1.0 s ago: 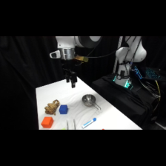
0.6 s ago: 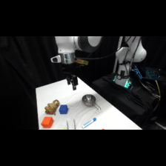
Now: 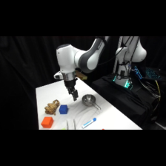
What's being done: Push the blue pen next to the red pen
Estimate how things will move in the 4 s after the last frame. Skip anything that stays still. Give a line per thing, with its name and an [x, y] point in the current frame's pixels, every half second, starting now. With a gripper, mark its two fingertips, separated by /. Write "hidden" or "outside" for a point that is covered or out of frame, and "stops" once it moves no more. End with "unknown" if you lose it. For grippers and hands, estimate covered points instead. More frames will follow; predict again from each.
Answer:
blue and white pen: [89, 123] [89, 123] [89, 123] [89, 123] [89, 123] [91, 126] [94, 128] [96, 129] [96, 129]
black robot gripper: [75, 100]/[70, 94] [78, 108]/[73, 102] [82, 114]/[78, 108] [85, 116]/[80, 110] [87, 119]/[84, 114] [94, 124]/[91, 122] [97, 127]/[94, 126] [98, 129]/[95, 127] [96, 125]/[93, 123]

